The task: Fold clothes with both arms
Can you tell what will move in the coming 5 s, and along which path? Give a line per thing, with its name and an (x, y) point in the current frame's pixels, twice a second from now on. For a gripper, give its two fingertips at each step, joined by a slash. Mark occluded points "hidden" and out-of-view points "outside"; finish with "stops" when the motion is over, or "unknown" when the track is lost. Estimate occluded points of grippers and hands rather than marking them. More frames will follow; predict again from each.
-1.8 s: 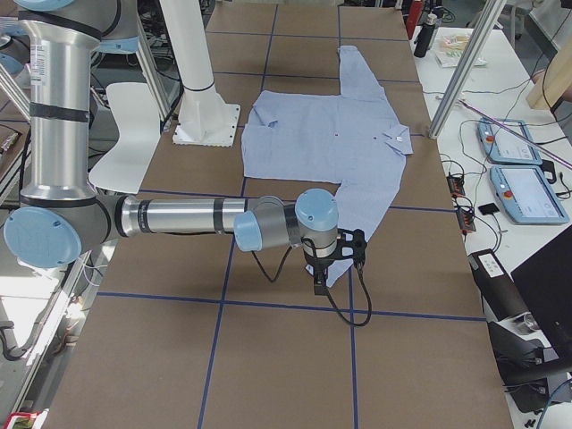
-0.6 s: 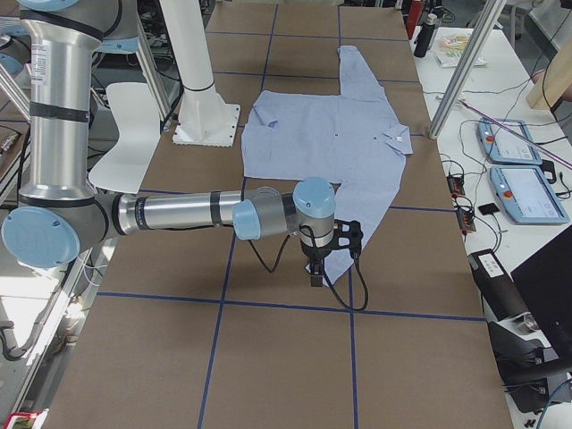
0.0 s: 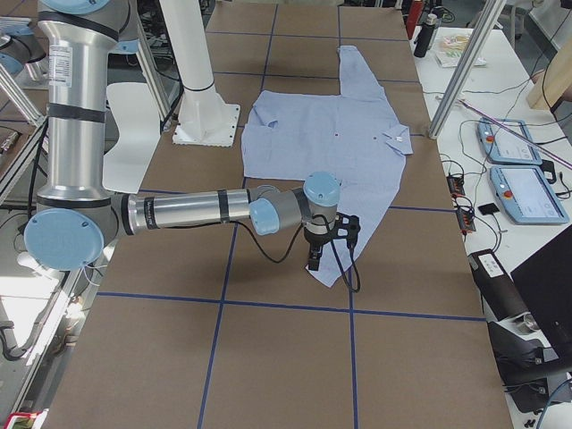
light blue shirt: (333, 150) (333, 150) (333, 150) (333, 150) (333, 150) (333, 148) (332, 144) (330, 140) (329, 136) stops
robot's right gripper: (317, 241)/(314, 268) (327, 248)/(317, 269) (323, 254)/(311, 274) (318, 262)/(308, 275) (315, 263)/(315, 263) (326, 227)/(326, 227) (353, 164)/(353, 165) (363, 129)/(363, 130) (360, 109)/(360, 110) (354, 100)/(354, 101) (354, 95)/(354, 96)

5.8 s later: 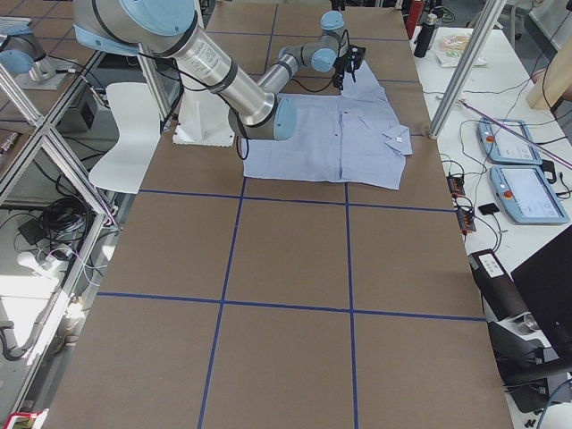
robot's left gripper: (342, 10)/(336, 17) (346, 32)/(343, 39) (343, 39)/(342, 46) (342, 43)/(341, 48) (342, 45)/(342, 49) (343, 48)/(343, 48) (357, 43)/(357, 43) (352, 73)/(352, 73) (349, 107)/(349, 107) (343, 120)/(343, 120) (337, 126)/(337, 126)
robot's right gripper: (348, 73)/(341, 89) (359, 111)/(350, 126) (365, 136)/(356, 152) (366, 147)/(357, 164) (367, 149)/(358, 166) (367, 149)/(358, 166) (369, 154)/(361, 171) (369, 174)/(363, 194) (369, 192)/(365, 213) stops

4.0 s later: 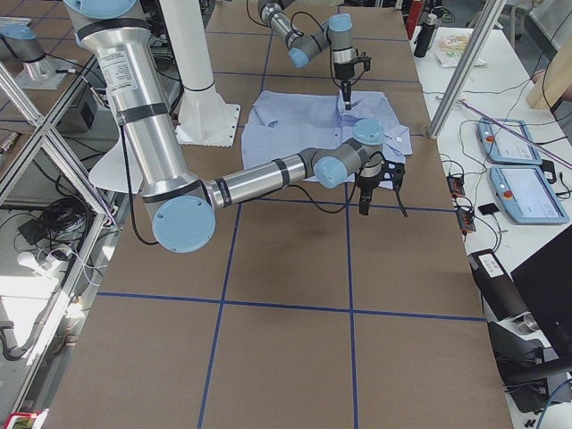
robot's left gripper: (349, 108)/(349, 108) (343, 120)/(343, 120) (337, 126)/(337, 126) (333, 131)/(333, 131) (330, 135)/(330, 135) (327, 136)/(327, 139) (327, 133)/(326, 138) (323, 109)/(322, 113) (327, 78)/(325, 78) (329, 73)/(327, 73) (329, 72)/(328, 73)
robot's right gripper: (369, 192)/(365, 213) (369, 191)/(366, 213) (370, 191)/(366, 212) (370, 191)/(366, 212) (370, 191)/(366, 212) (370, 191)/(366, 213) (368, 189)/(364, 210) (342, 169)/(333, 189) (303, 152)/(288, 167) (276, 160)/(259, 172) (262, 166)/(246, 176)

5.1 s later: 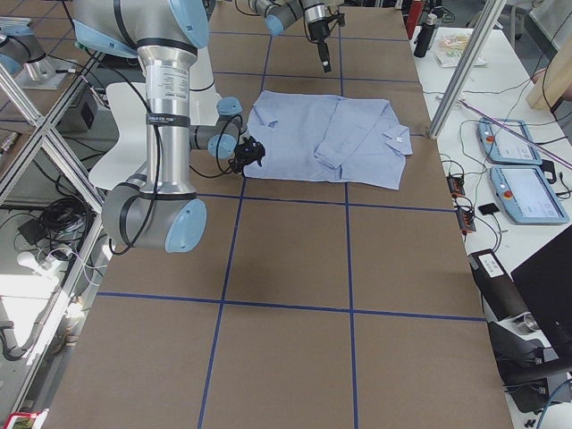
robot's left gripper: (329, 72)/(328, 73) (329, 73)/(327, 73) (329, 73)/(327, 73) (329, 72)/(328, 73) (323, 69)/(322, 70) (302, 66)/(302, 69) (277, 80)/(279, 86) (270, 84)/(273, 90) (270, 84)/(272, 91) (269, 87)/(271, 93) (268, 89)/(270, 94)
robot's right gripper: (260, 166)/(245, 176) (256, 168)/(242, 177) (254, 169)/(241, 177) (252, 170)/(242, 177) (247, 173)/(246, 173) (246, 173)/(246, 173) (245, 172)/(245, 172) stops

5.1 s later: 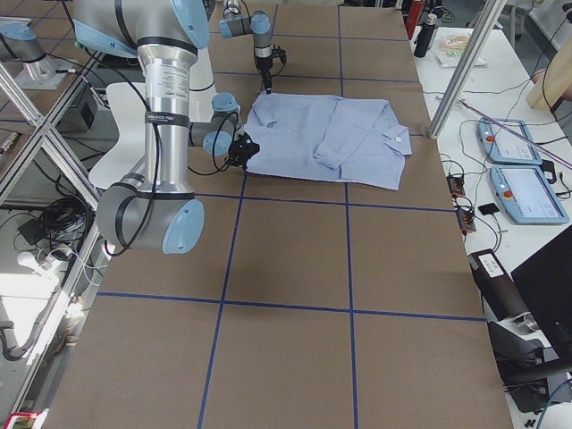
light blue shirt: (324, 140) (325, 140) (325, 140) (325, 140) (325, 140) (325, 139) (324, 135) (327, 134) (334, 134) (346, 135) (350, 136)
robot's left gripper: (267, 89)/(269, 94) (264, 91)/(266, 95) (264, 94)/(265, 94) (264, 91)/(265, 95) (263, 92)/(265, 96) (264, 93)/(264, 93) (259, 82)/(259, 82) (262, 65)/(262, 65) (281, 58)/(281, 58) (302, 56)/(302, 56) (330, 58)/(330, 58)
robot's right gripper: (245, 168)/(245, 169) (245, 168)/(245, 168) (246, 167)/(246, 168) (246, 167)/(246, 167) (246, 167)/(246, 167) (246, 165)/(246, 165) (247, 162)/(246, 162) (260, 152)/(260, 152) (284, 138)/(283, 138) (307, 133)/(307, 133) (333, 132)/(332, 132)

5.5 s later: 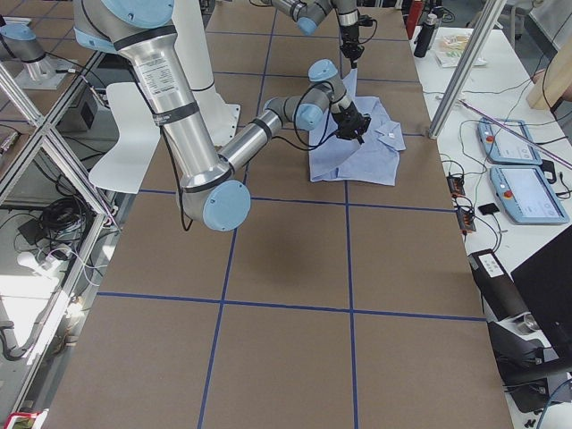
robot's left gripper: (353, 68)/(353, 68) (368, 81)/(368, 81) (378, 85)/(379, 85) (382, 82)/(382, 82) (383, 83)/(383, 83) (381, 82)/(385, 83) (381, 76)/(385, 77) (378, 71)/(383, 73) stops
robot's right gripper: (361, 142)/(360, 142) (373, 155)/(373, 155) (384, 166)/(384, 166) (389, 171)/(389, 171) (389, 176)/(388, 176) (396, 169)/(382, 176) (393, 154)/(372, 165) (368, 151)/(347, 162) (339, 159)/(319, 171) (333, 168)/(315, 178) (332, 172)/(317, 180)

